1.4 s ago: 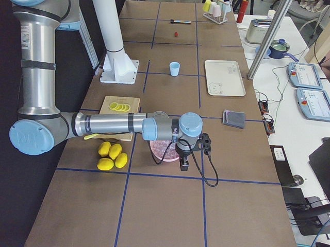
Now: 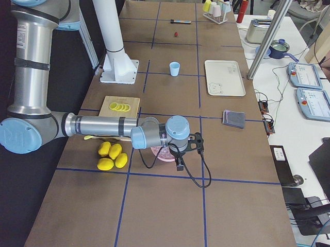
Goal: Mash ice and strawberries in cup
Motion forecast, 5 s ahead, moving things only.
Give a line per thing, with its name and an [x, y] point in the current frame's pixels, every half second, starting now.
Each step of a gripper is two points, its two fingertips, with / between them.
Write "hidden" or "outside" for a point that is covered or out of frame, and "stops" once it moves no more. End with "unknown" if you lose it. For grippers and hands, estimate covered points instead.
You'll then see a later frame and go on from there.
clear ice cube: hidden hidden hidden [162, 146] [162, 146] [163, 142] [166, 124] [169, 107] [172, 91] [173, 78] [174, 64]
robot's right gripper: [177, 149]/[179, 166] [176, 132]/[174, 147] [173, 127]/[168, 140] [171, 131]/[166, 142] [169, 134]/[164, 145] [168, 136]/[164, 145] [167, 138]/[165, 142] [170, 115]/[168, 119] [176, 82]/[174, 85] [177, 63]/[176, 66] [177, 63]/[175, 65]

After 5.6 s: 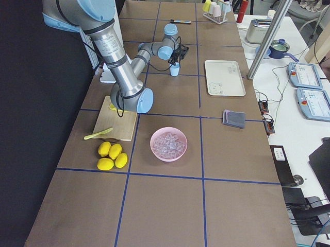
clear ice cube: [173, 150] [173, 150] [173, 150] [173, 150] [173, 150] [173, 150] [173, 150] [176, 137] [179, 122] [182, 109] hidden
robot's right gripper: [176, 62]/[174, 66] [180, 62]/[174, 70] [183, 93]/[179, 102] [174, 127]/[172, 139] [172, 135]/[171, 148] [171, 135]/[171, 147] [171, 139]/[171, 150] [171, 143]/[172, 148] [174, 135]/[174, 139] [183, 95]/[183, 99] [179, 67]/[178, 70]

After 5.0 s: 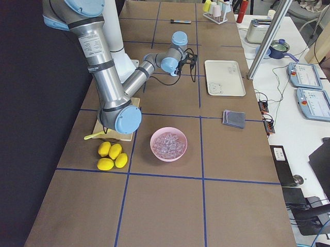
robot's right gripper: [179, 67]/[178, 70] [177, 61]/[176, 64] [176, 61]/[175, 64] [179, 57]/[175, 65] [183, 67]/[178, 78] [178, 100]/[174, 112] [170, 124]/[166, 138] [171, 136]/[166, 149] [169, 141]/[165, 153] [167, 144]/[164, 154] [166, 145]/[164, 154]

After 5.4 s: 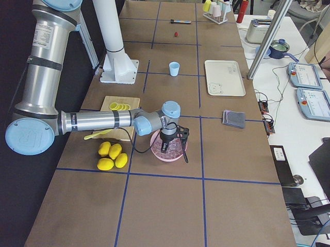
clear ice cube: [163, 152] [170, 137] [177, 121] [178, 94] [178, 66] [175, 66] [173, 66] hidden hidden hidden hidden
robot's left gripper: outside outside outside outside outside outside outside outside [177, 8]/[176, 11] [176, 22]/[174, 27] [178, 28]/[176, 33]
robot's right gripper: [166, 146]/[164, 153] [165, 144]/[164, 148] [176, 122]/[176, 125] [185, 83]/[184, 86] [180, 63]/[178, 66] [176, 61]/[175, 63] [176, 60]/[173, 67] [186, 66]/[180, 76] [193, 100]/[189, 113] [190, 128]/[189, 144] [190, 133]/[191, 149]

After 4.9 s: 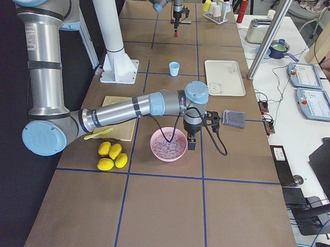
red strawberry: [176, 34] [176, 34] [176, 34] [176, 34] [176, 34] [175, 37] [173, 45] [170, 53] [169, 59] [173, 61] hidden
robot's left gripper: [178, 27]/[176, 32] [178, 30]/[176, 35] [177, 32]/[175, 37] [177, 33]/[176, 38] [177, 35]/[176, 37] [178, 37]/[178, 38] [175, 47]/[175, 48] [167, 59]/[167, 59] [170, 61]/[170, 62] [174, 62]/[174, 63] [174, 62]/[175, 63]

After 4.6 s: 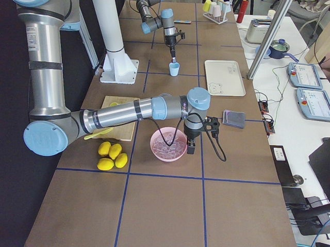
robot's left gripper: [174, 62]/[174, 63] [174, 61]/[175, 63] [177, 55]/[178, 58] [184, 41]/[184, 45] [190, 23]/[189, 28] [193, 15]/[192, 20] [193, 17]/[193, 22] [192, 17]/[191, 22] [190, 19]/[190, 23] [189, 20]/[189, 24] [188, 23]/[188, 24]

